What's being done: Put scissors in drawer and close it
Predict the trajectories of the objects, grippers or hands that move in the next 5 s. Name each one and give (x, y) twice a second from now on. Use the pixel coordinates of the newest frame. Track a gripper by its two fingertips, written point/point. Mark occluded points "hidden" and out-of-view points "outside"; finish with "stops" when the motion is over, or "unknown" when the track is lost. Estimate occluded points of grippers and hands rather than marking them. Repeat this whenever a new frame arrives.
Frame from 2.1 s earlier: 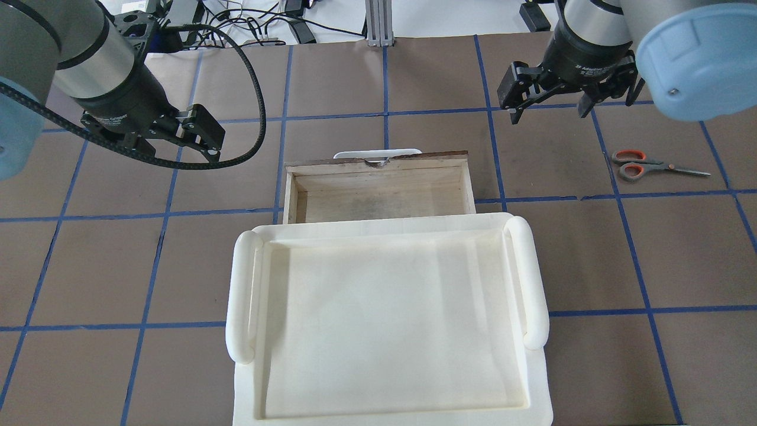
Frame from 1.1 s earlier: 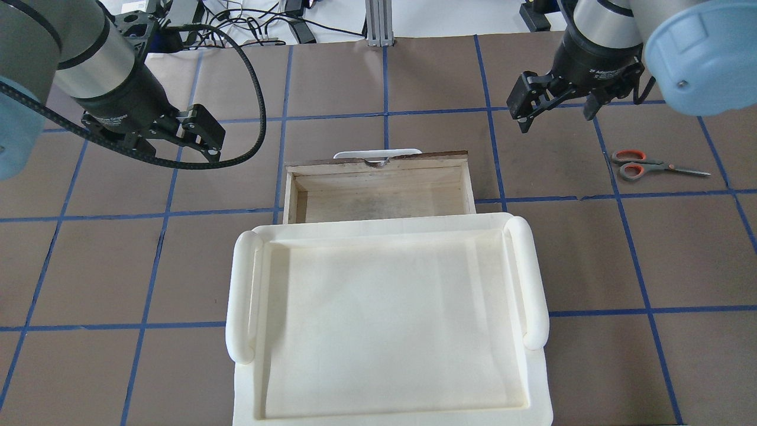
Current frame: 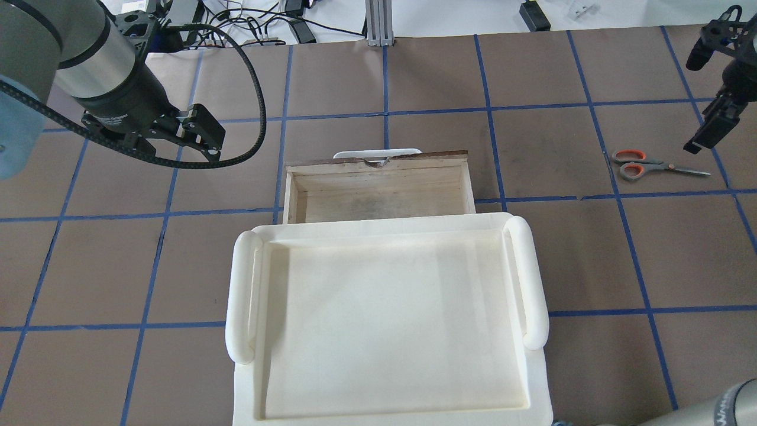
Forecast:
orange and grey scissors: (655, 167) (655, 167) (655, 167) (655, 167) (656, 164) (659, 158) (662, 152) (658, 122) (638, 105) (569, 120) (485, 144)
robot's right gripper: (694, 146)/(713, 113) (692, 160)/(691, 125) (681, 166)/(675, 132) (668, 171)/(663, 139) (664, 174)/(660, 145) (661, 166)/(659, 154) (666, 158)/(664, 146) (665, 126)/(662, 113) (647, 105)/(642, 89) (584, 114)/(580, 97) (486, 144)/(482, 126)

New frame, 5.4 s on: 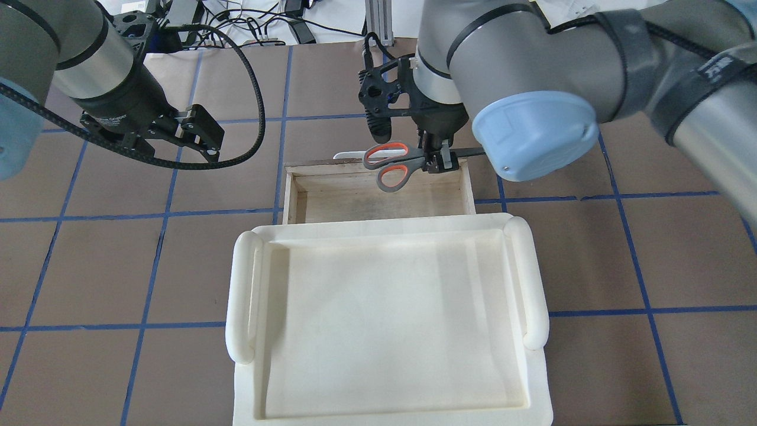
orange and grey scissors: (423, 162) (385, 189) (376, 200) (374, 205) stops
robot's left gripper: (158, 158)/(217, 161) (158, 158)/(217, 161) (158, 159)/(217, 161) (158, 159)/(217, 161) (158, 158)/(217, 161) (158, 159)/(217, 161) (158, 158)/(217, 161) (158, 158)/(217, 161) (161, 155)/(219, 157) (156, 150)/(215, 152) (159, 136)/(216, 136)
robot's right gripper: (426, 169)/(422, 152) (388, 194)/(385, 179) (382, 206)/(380, 192) (378, 205)/(375, 190) (379, 212)/(375, 173) (401, 176)/(402, 126) (484, 116)/(506, 64) (513, 97)/(566, 64) (510, 94)/(575, 78) (502, 107)/(567, 98) (520, 121)/(586, 109)

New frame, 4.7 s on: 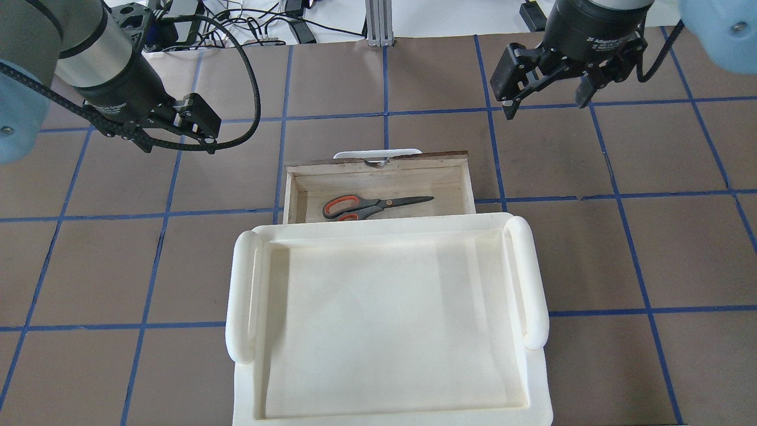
robot's left gripper: (156, 149)/(214, 150) (162, 121)/(219, 121) (205, 103)/(259, 99) (268, 109)/(316, 104) (308, 127)/(352, 120) (328, 145)/(370, 135) (328, 158)/(370, 147) (328, 162)/(370, 151) (327, 164)/(371, 152) (326, 169)/(369, 156) (321, 160)/(364, 146)
robot's right gripper: (509, 112)/(574, 102) (520, 122)/(586, 111) (515, 118)/(582, 114) (512, 120)/(579, 121) (512, 119)/(578, 119) stops

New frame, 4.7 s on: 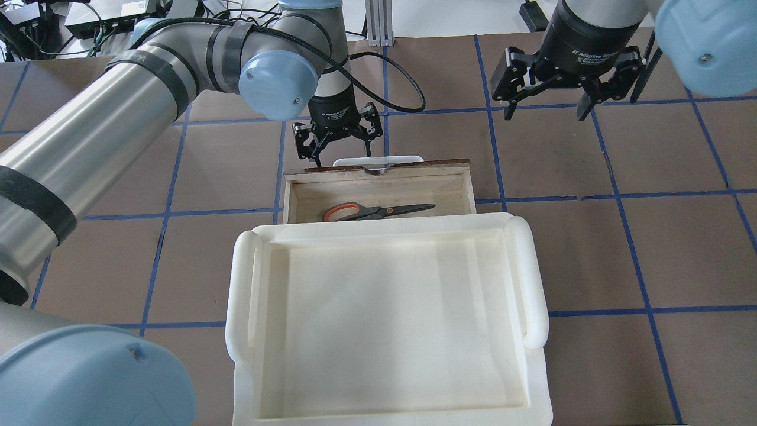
wooden drawer with white handle: (380, 205) (380, 205) (381, 206) (380, 210) (379, 219) (378, 228) (378, 241) (379, 251) (380, 259) hidden hidden
robot's left gripper: (324, 167)/(368, 154) (323, 159)/(366, 145) (336, 168)/(378, 153) (333, 175)/(376, 161) (330, 183)/(374, 170) (327, 194)/(372, 182) (324, 206)/(371, 194) (325, 217)/(372, 206) (328, 223)/(375, 212) (326, 229)/(374, 218) (325, 235)/(373, 225)

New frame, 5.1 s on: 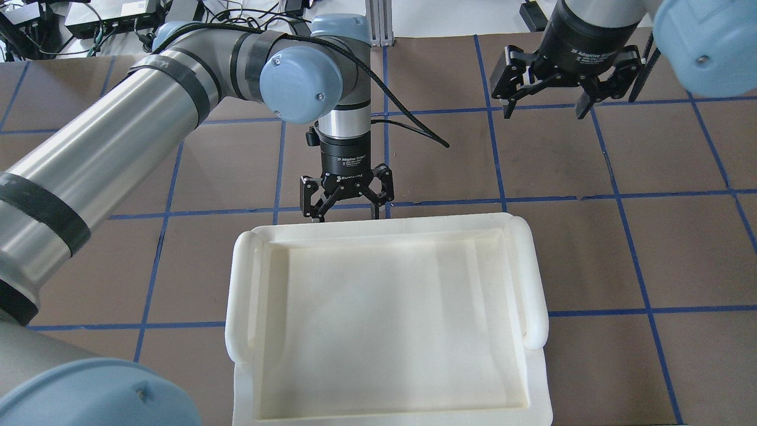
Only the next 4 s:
robot's left gripper: (326, 235)/(374, 225) (326, 237)/(375, 227) (326, 238)/(374, 229) (323, 234)/(372, 224) (299, 180)/(348, 166) (240, 117)/(293, 105) (181, 87)/(237, 80) (159, 97)/(217, 95) (154, 110)/(213, 108)

